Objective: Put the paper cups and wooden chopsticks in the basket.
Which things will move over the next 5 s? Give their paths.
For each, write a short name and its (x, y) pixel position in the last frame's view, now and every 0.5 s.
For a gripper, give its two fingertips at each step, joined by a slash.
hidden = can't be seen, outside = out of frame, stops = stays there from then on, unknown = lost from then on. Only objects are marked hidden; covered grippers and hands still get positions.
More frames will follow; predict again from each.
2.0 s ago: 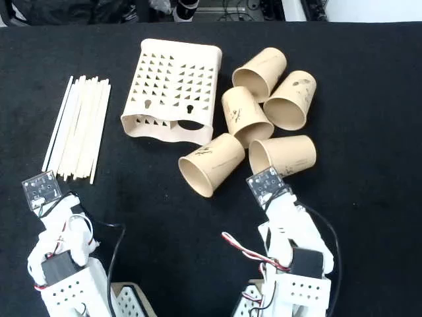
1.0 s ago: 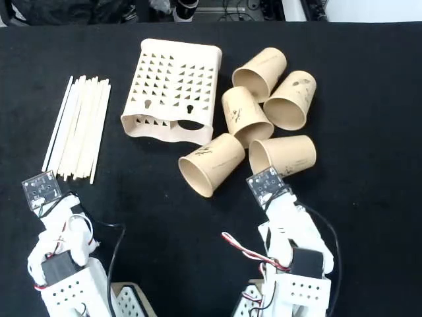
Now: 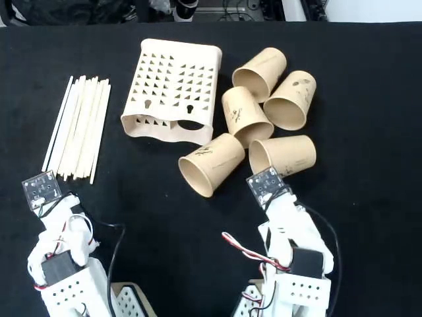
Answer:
right gripper: (272, 218)/(280, 213) (272, 218)/(280, 213) (272, 218)/(280, 213) (272, 218)/(280, 213) (272, 218)/(280, 213) (272, 218)/(280, 213) (272, 218)/(280, 213) (272, 218)/(280, 213) (272, 218)/(280, 213) (269, 218)/(277, 212) (271, 204)/(285, 197)

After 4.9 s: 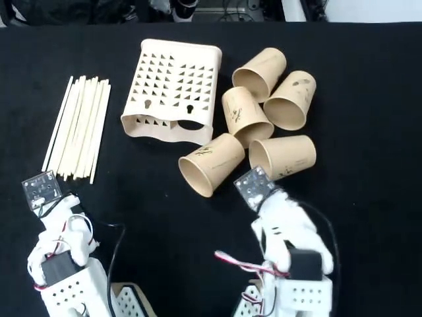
left gripper: (74, 221)/(80, 219) (74, 221)/(80, 219) (74, 221)/(80, 219) (74, 221)/(80, 219) (74, 221)/(80, 219) (74, 221)/(80, 219) (74, 221)/(80, 219) (74, 221)/(80, 219) (70, 212)/(77, 209) (65, 167)/(76, 165) (111, 136)/(140, 136)
right gripper: (266, 215)/(277, 207) (291, 164)/(316, 155) (293, 173)/(326, 155) (284, 192)/(311, 170) (288, 173)/(315, 152) (293, 177)/(321, 155) (245, 173)/(269, 150) (223, 172)/(248, 149) (234, 160)/(262, 142) (251, 158)/(281, 147) (259, 156)/(289, 147)

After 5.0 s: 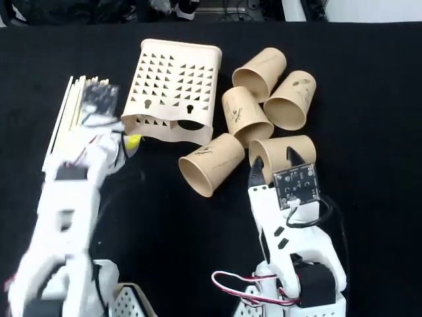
beige plastic basket: (173, 90) (173, 89) (177, 88) (175, 90) (171, 112) (168, 121) stops
brown paper cup: (211, 164) (211, 164) (213, 167) (212, 165) (229, 181) (234, 186) (234, 186) (234, 188) (232, 198) (237, 191) (228, 127)
left gripper: (111, 136)/(140, 136) (123, 120)/(136, 119) (133, 107)/(140, 107) (127, 95)/(135, 95) (122, 103)/(130, 102) (122, 112)/(159, 110) (91, 123)/(126, 108) (50, 168)/(85, 154) (64, 200)/(99, 187) (79, 212)/(112, 204) (84, 212)/(116, 208)
right gripper: (259, 156)/(289, 147) (259, 156)/(289, 147) (259, 156)/(289, 147) (259, 156)/(289, 147) (259, 156)/(289, 147) (264, 159)/(300, 141) (243, 195)/(265, 159) (234, 203)/(244, 174) (241, 203)/(249, 193) (252, 185)/(260, 178) (242, 107)/(252, 101)

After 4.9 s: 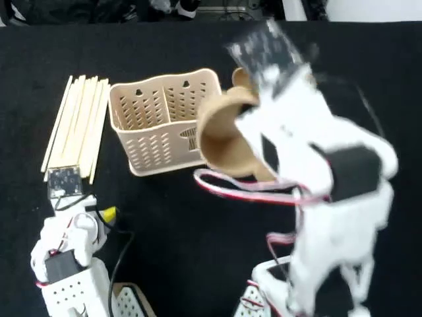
brown paper cup: (233, 133) (210, 102) (201, 86) (207, 89) (200, 86) (202, 89) (207, 95) (201, 100) (193, 104) stops
right gripper: (247, 111)/(256, 104) (225, 92)/(235, 86) (213, 81)/(223, 76) (214, 81)/(224, 76) (212, 80)/(222, 75) (215, 85)/(224, 79) (220, 91)/(229, 85) (214, 89)/(229, 79) (210, 91)/(234, 75) (242, 134)/(266, 116) (268, 161)/(288, 143)

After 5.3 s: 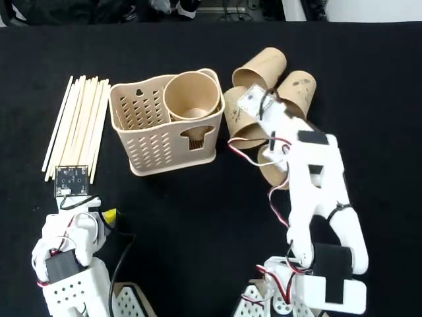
brown paper cup: (287, 160) (284, 150) (244, 113) (203, 78) (194, 78) (195, 88) (193, 93) (192, 99) stops
right gripper: (277, 162)/(292, 147) (289, 151)/(296, 145) (264, 104)/(273, 98) (224, 69)/(233, 65) (210, 73)/(220, 68) (222, 95)/(236, 86) (241, 123)/(260, 108) (260, 152)/(284, 131) (261, 147)/(282, 126) (262, 142)/(280, 122) (260, 136)/(278, 114)

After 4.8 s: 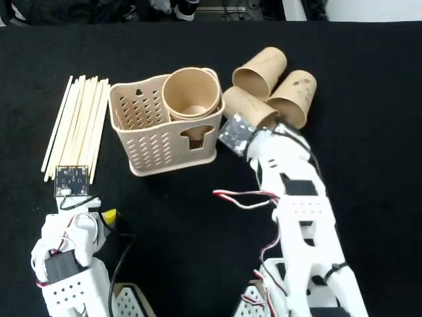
brown paper cup: (250, 113) (249, 114) (238, 124) (235, 133) (239, 149) (253, 149) (237, 116) (211, 93) (193, 84) (184, 85) (191, 94)
right gripper: (262, 139)/(280, 119) (256, 132)/(276, 108) (248, 135)/(256, 128) (244, 144)/(251, 139) (251, 154)/(259, 148) (268, 146)/(277, 140) (265, 107)/(273, 102) (236, 75)/(244, 69) (215, 63)/(224, 57) (202, 64)/(210, 58) (202, 66)/(228, 52)

